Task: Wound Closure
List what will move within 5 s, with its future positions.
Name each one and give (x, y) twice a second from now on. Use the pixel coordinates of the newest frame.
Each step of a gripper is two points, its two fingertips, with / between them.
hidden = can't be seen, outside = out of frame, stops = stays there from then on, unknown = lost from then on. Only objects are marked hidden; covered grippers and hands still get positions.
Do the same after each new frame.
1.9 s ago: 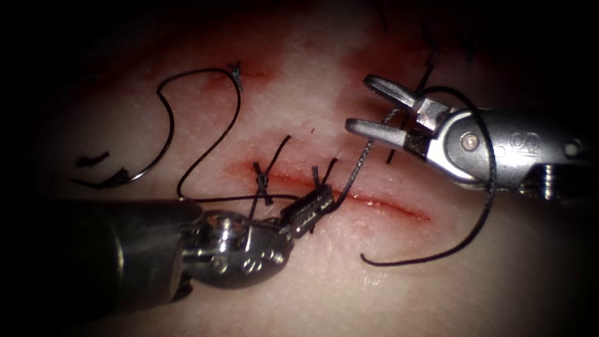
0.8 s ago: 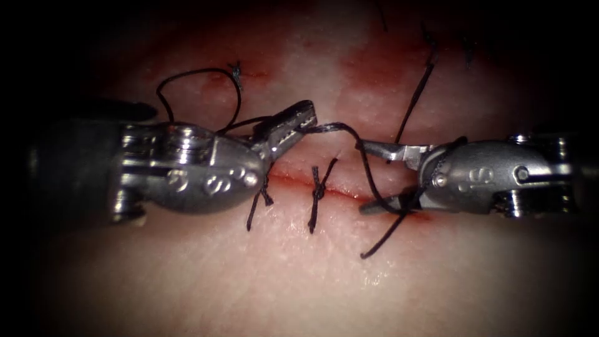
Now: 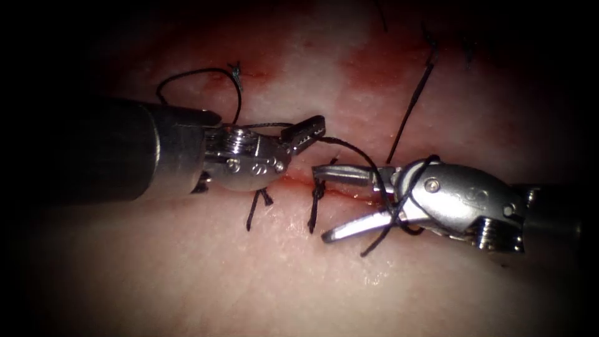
black suture thread: (314, 142) (311, 157) (308, 166) (306, 154) (304, 145) (318, 122) (314, 102) (314, 98) (317, 98) (322, 98) (319, 110)
left gripper: (321, 118)/(324, 131) (348, 156)/(351, 166) (369, 182)/(374, 190) (372, 158)/(376, 167) (365, 135)/(369, 144) (343, 27)/(345, 39) outside outside outside outside outside
right gripper: (314, 172)/(324, 238) (357, 135)/(345, 188) (391, 103)/(363, 143) (387, 96)/(372, 118) (387, 102)/(381, 110) (399, 168)/(391, 173) (374, 212)/(366, 219) (359, 249)/(351, 255) (356, 249)/(347, 255) (353, 255)/(344, 261) (345, 291)/(337, 295)

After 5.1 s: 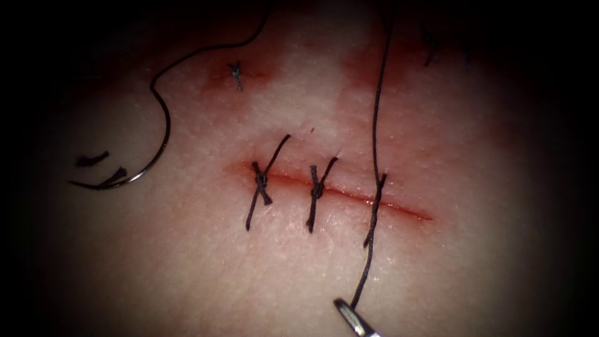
black suture thread: (318, 112) (315, 111) (320, 112) (307, 136) (293, 159) (290, 166) (286, 170) (278, 182) (268, 197) (257, 215) (257, 229)
curved suture needle: (140, 170) (140, 170) (140, 170) (139, 170) (139, 170) (139, 169) (139, 169) (139, 170) (139, 170) (142, 173) (139, 183)
left gripper: outside outside (295, 55)/(300, 71) (312, 110)/(317, 124) (329, 166)/(334, 177) (335, 164)/(339, 176) (326, 167)/(329, 178) (301, 217)/(305, 227) (274, 277)/(278, 287) outside outside
right gripper: (343, 300)/(336, 303) (350, 304)/(345, 313) (361, 240)/(358, 250) (344, 216)/(343, 228) (327, 193)/(329, 207) (335, 259)/(359, 285) (324, 284)/(366, 320) (331, 274)/(364, 303) (345, 259)/(361, 277) (365, 227)/(371, 238) (379, 188)/(385, 198)

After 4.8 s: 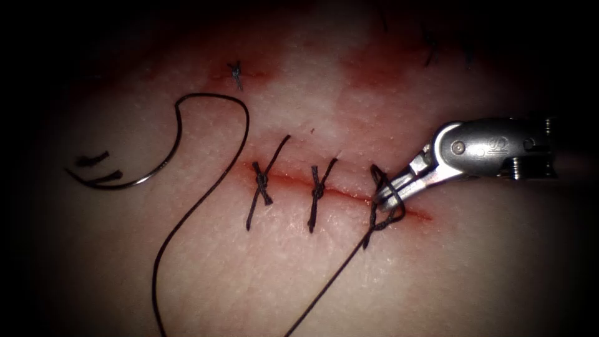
black suture thread: (257, 225) (257, 236) (257, 248) (258, 257) (263, 256) (268, 246) (280, 222) (312, 149) (304, 130) (304, 148) (304, 167)
curved suture needle: (141, 180) (137, 187) (130, 194) (125, 199) (127, 199) (127, 199) (126, 199) hidden (126, 199) stops
left gripper: outside outside outside outside outside outside (262, 266)/(263, 285) (338, 99)/(338, 121) (347, 53)/(348, 71) (345, 105)/(346, 120) (343, 157)/(344, 168)
right gripper: (375, 197)/(381, 207) (386, 175)/(391, 185) (379, 170)/(384, 180) (377, 164)/(383, 174) (401, 152)/(405, 168) (440, 132)/(440, 174) (458, 123)/(455, 175) (391, 146)/(387, 157) (335, 139)/(331, 149) (332, 135)/(327, 148) (329, 132)/(323, 146)

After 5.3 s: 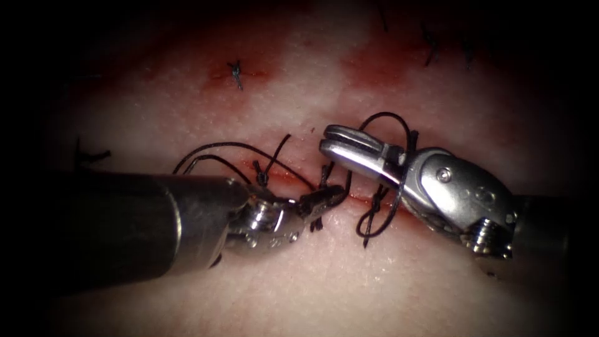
black suture thread: (304, 178) (304, 192) (311, 197) (314, 197) (311, 195) (309, 185) (311, 163) (314, 138) (317, 113) (320, 103) (323, 103)
curved suture needle: (126, 199) (126, 199) (126, 199) (126, 199) (126, 199) (126, 199) (128, 197) (130, 192) (132, 187) (135, 182) (138, 177)
left gripper: (342, 188)/(343, 197) (370, 234)/(373, 243) (380, 235)/(383, 246) (386, 231)/(389, 241) (383, 231)/(386, 240) (351, 198)/(353, 207) outside outside outside outside outside
right gripper: (327, 130)/(321, 145) (381, 86)/(358, 102) (416, 120)/(387, 138) (432, 131)/(399, 151) (413, 134)/(396, 145) (403, 133)/(396, 139) (400, 152)/(393, 159) (391, 187)/(384, 196) (382, 223)/(374, 232) (376, 242)/(368, 251) (372, 249)/(364, 258)

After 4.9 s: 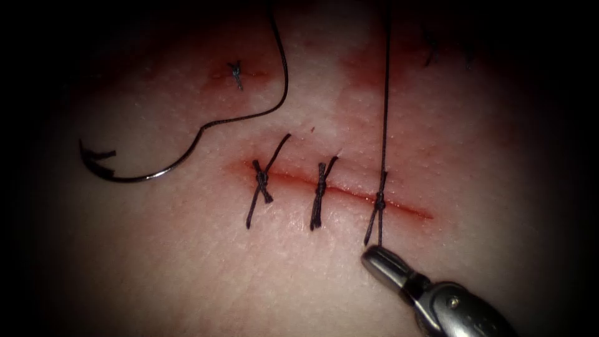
black suture thread: (323, 103) (323, 103) (319, 106) (322, 108) (325, 107) (323, 105) (316, 100) (281, 75) (278, 71) (299, 83) (320, 97)
right gripper: (373, 248)/(364, 257) (369, 252)/(361, 261) (376, 257)/(357, 290) (401, 203)/(371, 252) (394, 143)/(366, 185) (363, 129)/(334, 168) (345, 118)/(319, 152) (337, 124)/(326, 139) (401, 146)/(387, 174) (443, 173)/(422, 220) (438, 197)/(418, 253)

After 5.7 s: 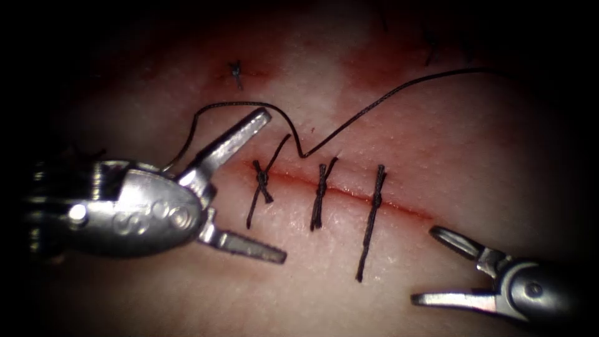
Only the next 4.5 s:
left gripper: (267, 113)/(285, 257) (344, 237)/(345, 302) (358, 251)/(355, 299) (376, 253)/(372, 288) (369, 241)/(370, 252) (379, 242)/(379, 253) (383, 253)/(384, 264) (387, 262)/(387, 274) (359, 270)/(359, 282) (244, 295)/(245, 308)
right gripper: (431, 230)/(413, 300) (431, 237)/(415, 305) (427, 236)/(411, 303) (422, 235)/(408, 302) (408, 232)/(399, 293) (373, 210)/(364, 269) (342, 198)/(334, 255) (315, 193)/(309, 238) (324, 205)/(319, 224) (383, 201)/(365, 259)

